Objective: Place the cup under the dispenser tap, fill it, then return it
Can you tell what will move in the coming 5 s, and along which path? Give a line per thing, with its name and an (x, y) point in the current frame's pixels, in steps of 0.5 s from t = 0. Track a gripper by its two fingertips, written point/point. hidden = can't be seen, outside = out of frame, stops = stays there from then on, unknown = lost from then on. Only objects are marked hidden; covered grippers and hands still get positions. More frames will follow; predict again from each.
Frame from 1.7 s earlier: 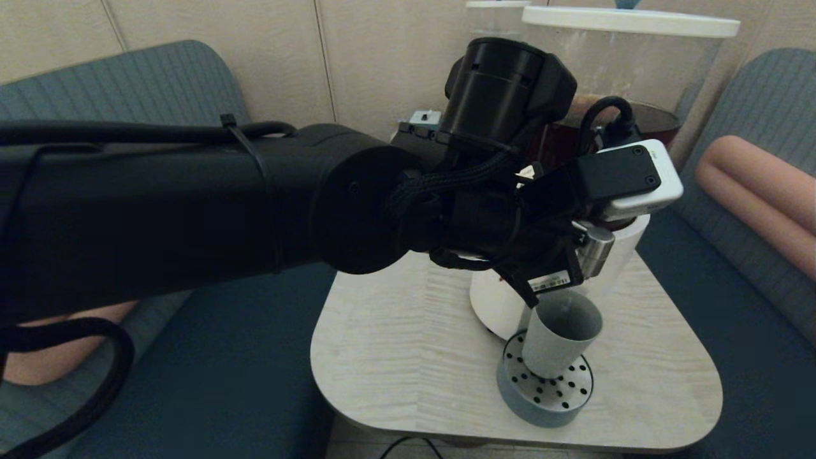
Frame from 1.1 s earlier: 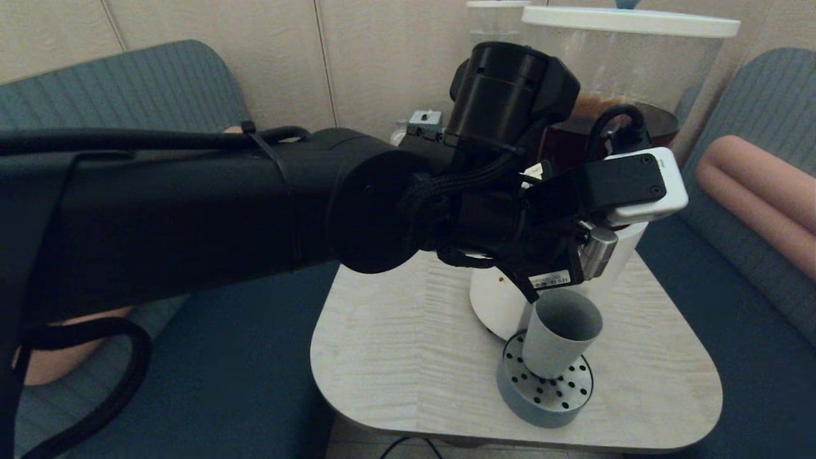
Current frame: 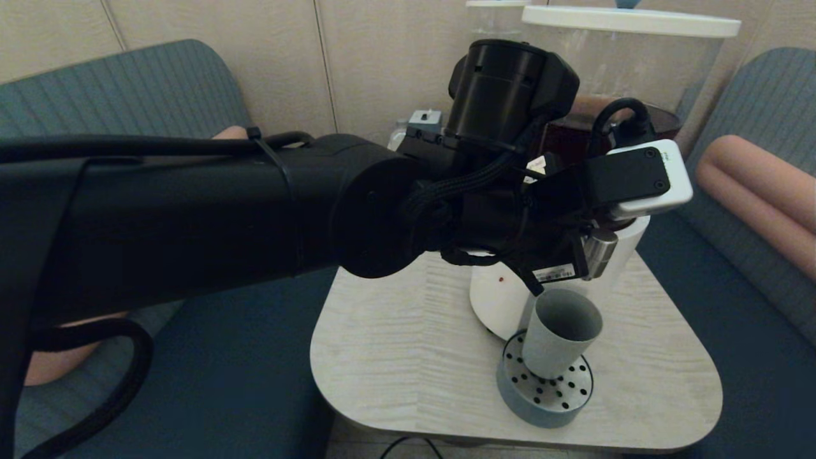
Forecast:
robot's left gripper: (594, 225)/(594, 226) (573, 242)/(573, 244) (504, 244)/(506, 245) (471, 295)/(472, 296) (502, 305)/(506, 309) (497, 302)/(531, 339) (495, 312)/(540, 364) (501, 317)/(538, 360) (520, 337)/(521, 338) (517, 335)/(536, 356) (511, 335)/(549, 383)

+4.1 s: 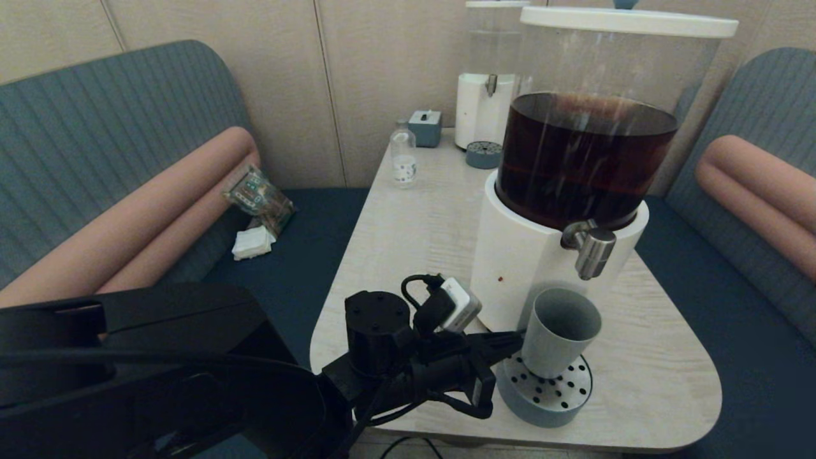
robot's left gripper: (521, 337)/(521, 338) (515, 335)/(541, 365) (512, 337)/(554, 388) (515, 330)/(563, 388) (521, 324)/(571, 381) (531, 312)/(583, 368) (534, 308)/(586, 364) (534, 305)/(586, 359) (536, 307)/(581, 353) (545, 315)/(577, 348) (534, 322)/(567, 356)

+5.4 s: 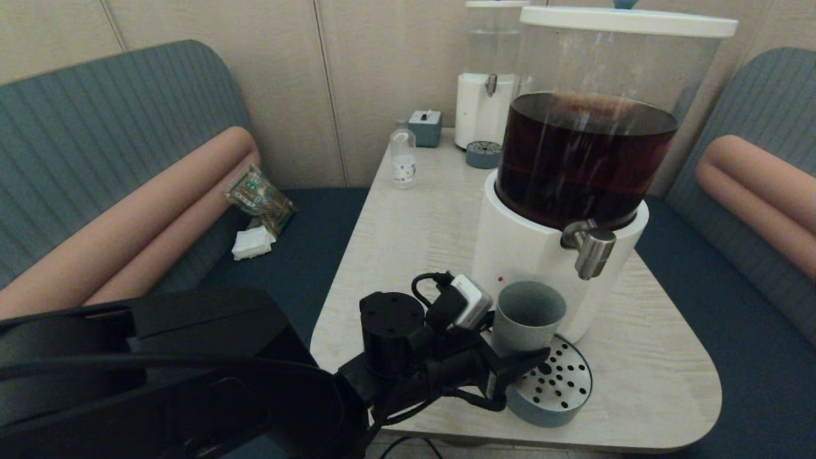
grey cup: (525, 326) (450, 279) (370, 224) (375, 240) (378, 248) stops
robot's left gripper: (513, 313)/(545, 346) (438, 269)/(466, 291) (366, 220)/(392, 231) (370, 231)/(394, 241) (373, 243)/(395, 253) (374, 246)/(396, 256) (371, 247)/(402, 260) (363, 256)/(399, 271) (349, 261)/(389, 278) (336, 262)/(379, 282) (316, 256)/(363, 279)

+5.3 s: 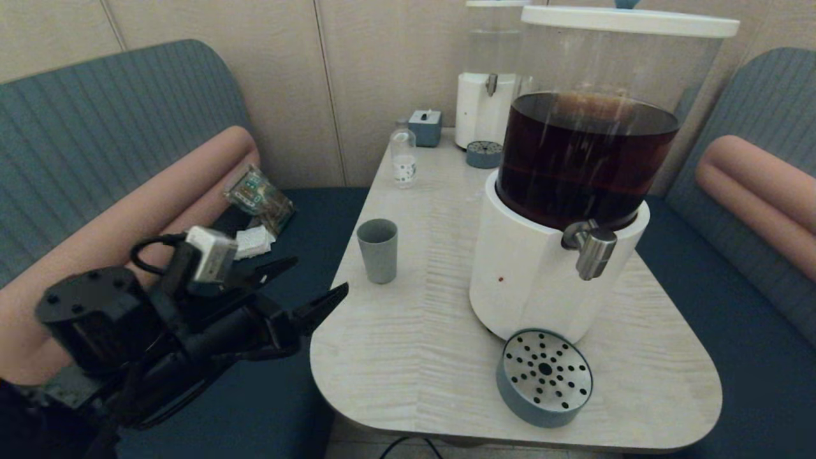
robot's left gripper: (296, 258)/(346, 285) (235, 244)/(293, 276) (182, 254)/(231, 278) (158, 255)/(159, 255) (85, 270)/(86, 271) outside outside outside outside outside outside

